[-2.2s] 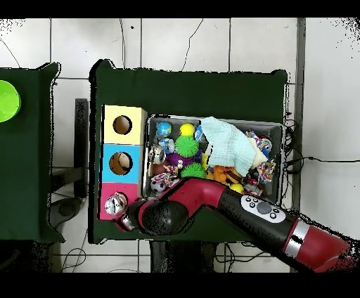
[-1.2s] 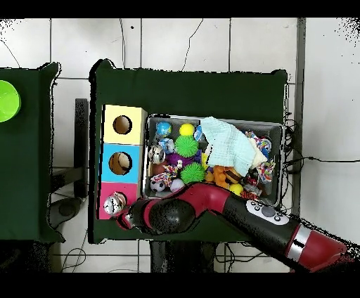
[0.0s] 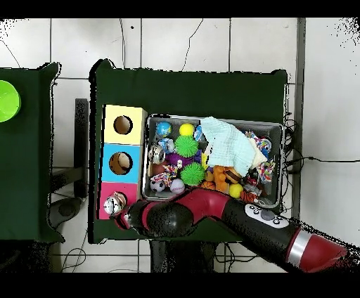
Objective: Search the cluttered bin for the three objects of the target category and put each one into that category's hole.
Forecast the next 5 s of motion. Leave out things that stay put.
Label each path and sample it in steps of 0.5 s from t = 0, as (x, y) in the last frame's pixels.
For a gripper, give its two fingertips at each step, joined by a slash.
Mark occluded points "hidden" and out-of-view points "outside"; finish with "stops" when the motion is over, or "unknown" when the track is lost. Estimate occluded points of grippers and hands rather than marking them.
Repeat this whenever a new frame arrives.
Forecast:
gripper: (115, 214)/(124, 207) (115, 214)/(124, 207) (115, 214)/(124, 207) (114, 214)/(124, 207) (114, 214)/(124, 207) (115, 214)/(124, 207) (115, 214)/(125, 207) (122, 213)/(131, 207) (143, 204)/(152, 199) (150, 193)/(158, 189) (137, 192)/(146, 187)

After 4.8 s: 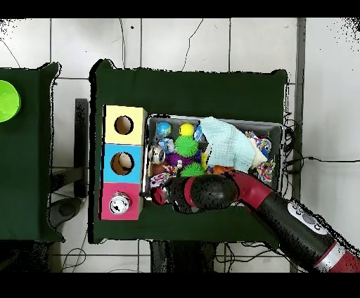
gripper: (144, 192)/(153, 188) (129, 192)/(138, 186) (119, 192)/(129, 186) (114, 192)/(124, 185) (114, 197)/(123, 190) (114, 198)/(123, 190) (119, 199)/(128, 191) (131, 202)/(141, 194) (143, 204)/(152, 197) (142, 205)/(151, 198) (134, 208)/(144, 201)

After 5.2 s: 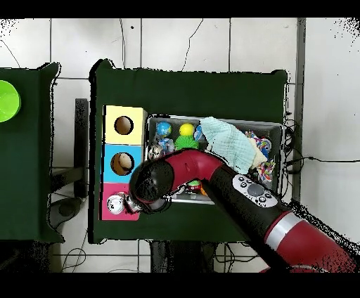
gripper: (131, 209)/(140, 202) (121, 210)/(131, 203) (120, 210)/(130, 204) (117, 212)/(126, 205) stops

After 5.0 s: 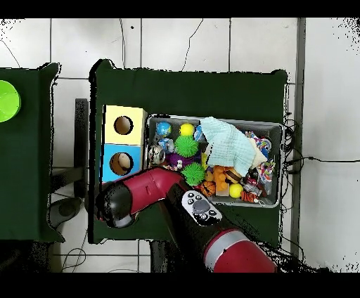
crushed silver can: hidden hidden (112, 202) (101, 201) hidden hidden hidden (115, 214) stops
gripper: (115, 211)/(126, 207) (115, 211)/(126, 206) (114, 211)/(125, 206) (97, 205)/(98, 204) (82, 163)/(82, 163) (76, 150)/(76, 150) (62, 151)/(62, 151) (70, 161)/(70, 161) (80, 162)/(80, 162) (80, 162)/(80, 162) (95, 171)/(95, 171)

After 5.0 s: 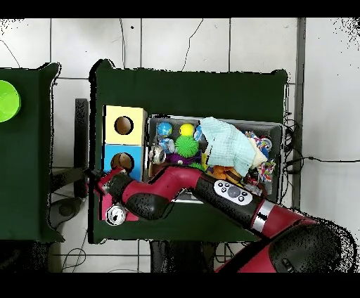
crushed silver can: (116, 214) (116, 214) (116, 214) (116, 214) hidden (126, 211) stops
gripper: (95, 171)/(95, 171) (90, 187)/(90, 187) (83, 206)/(83, 206) (83, 204)/(83, 204) (94, 204)/(94, 204) (119, 226)/(119, 226) (135, 235)/(135, 235) (138, 233)/(138, 233) (138, 222)/(138, 222) (141, 218)/(141, 218) (152, 205)/(152, 205)

